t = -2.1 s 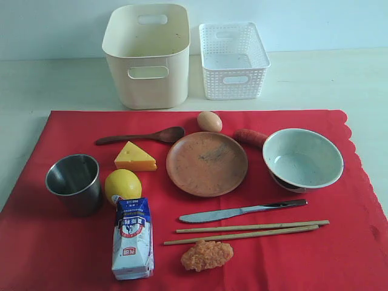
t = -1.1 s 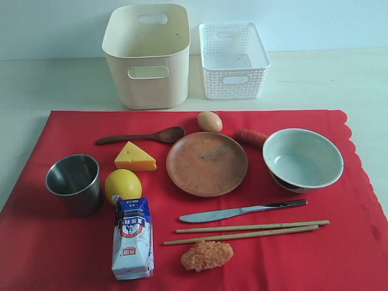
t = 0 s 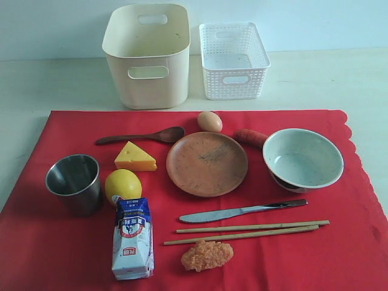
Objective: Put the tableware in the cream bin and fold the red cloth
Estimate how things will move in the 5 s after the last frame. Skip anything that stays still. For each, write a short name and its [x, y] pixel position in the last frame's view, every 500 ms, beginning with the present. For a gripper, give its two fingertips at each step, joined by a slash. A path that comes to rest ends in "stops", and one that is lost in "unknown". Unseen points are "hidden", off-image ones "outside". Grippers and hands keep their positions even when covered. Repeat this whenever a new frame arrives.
brown egg: [210, 121] [210, 121] [210, 121] [210, 121] [210, 121] [210, 122] [211, 122] [218, 98] [227, 58] hidden hidden
robot's right gripper: outside outside [341, 95]/[341, 95] [267, 97]/[274, 97] [195, 106]/[221, 96] [196, 125]/[220, 116] [199, 130]/[217, 123] [198, 124]/[217, 119] [206, 63]/[228, 60] [217, 18]/[240, 15] [221, 50]/[242, 47]

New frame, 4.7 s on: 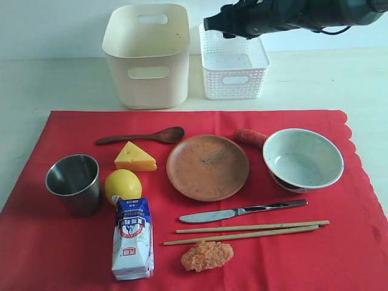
brown egg: hidden hidden [213, 54] [227, 52] stops
red sausage: [253, 138] [253, 138] [253, 138] [253, 138] [253, 138] [253, 138] [253, 138] [253, 138] [254, 138] [255, 138] [245, 101]
robot's right gripper: [219, 28]/[241, 25] [221, 47]/[242, 44] [214, 50]/[245, 49] [228, 30]/[231, 30] [244, 80]/[244, 80] [252, 102]/[252, 102] [243, 117]/[262, 108] [247, 138]/[264, 127] [247, 141]/[261, 131] [248, 144]/[259, 135] [232, 100]/[245, 93]

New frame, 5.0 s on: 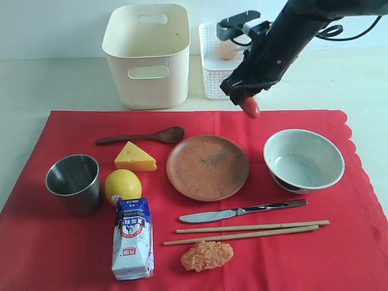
red sausage: [245, 101] [231, 33] [233, 27] [234, 40] [234, 47] [235, 66] [235, 66] [235, 66] hidden hidden hidden
robot's right gripper: [232, 100]/[245, 93] [223, 31]/[239, 26] [225, 29]/[241, 26] [227, 38]/[242, 35] [223, 38]/[247, 33] [219, 35]/[247, 33] [223, 15]/[241, 13] [228, 39]/[228, 39] [164, 107]/[165, 107] [122, 158]/[130, 153] [101, 196]/[133, 170]

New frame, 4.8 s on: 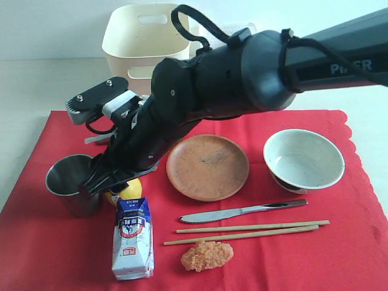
yellow lemon: [123, 187] [123, 187] [124, 187] [122, 170] [126, 123] [180, 81] [225, 51] [247, 47] [241, 44] [232, 47] [230, 58]
robot's right gripper: [99, 187]/[129, 164] [103, 201]/[134, 176] [106, 205]/[134, 182] [104, 186]/[130, 161] [107, 133]/[136, 107] [156, 77]/[186, 57] [206, 51]/[236, 35] [229, 48]/[258, 36] [223, 43]/[250, 34] [213, 50]/[238, 42] [219, 52]/[243, 45]

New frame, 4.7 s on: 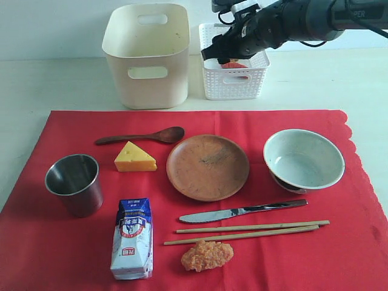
yellow lemon: [231, 53] [229, 62] [228, 70] [227, 72] [227, 72] [227, 72] hidden hidden hidden hidden [227, 72]
yellow cheese wedge: [135, 158] [135, 158] [135, 158] [135, 158] [135, 158] [135, 158] [135, 158] [135, 158] [135, 155] [134, 138] [133, 120]
robot's right gripper: [216, 54]/[241, 45] [215, 49]/[245, 44] [231, 26]/[263, 20] [246, 30]/[248, 30] [203, 64]/[203, 64] [159, 102]/[160, 101] [123, 144]/[145, 132] [121, 164]/[150, 146] [122, 165]/[147, 148] [127, 168]/[146, 155] [118, 137]/[139, 123]

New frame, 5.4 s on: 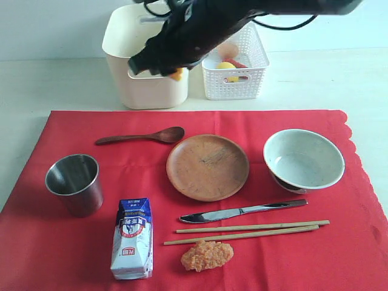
yellow cheese wedge: [166, 66] [218, 40] [234, 33] [227, 40] [221, 47] [215, 55] [215, 57] [218, 56] hidden hidden [220, 56]
robot's right gripper: [152, 67]/[175, 57] [212, 31]/[235, 26] [223, 35]/[244, 31] [217, 41]/[236, 38] [216, 46]/[235, 42] [215, 45]/[237, 41] [230, 31]/[263, 30] [259, 4]/[268, 3] [200, 93]/[200, 93] [121, 221]/[150, 200] [105, 248]/[151, 218]

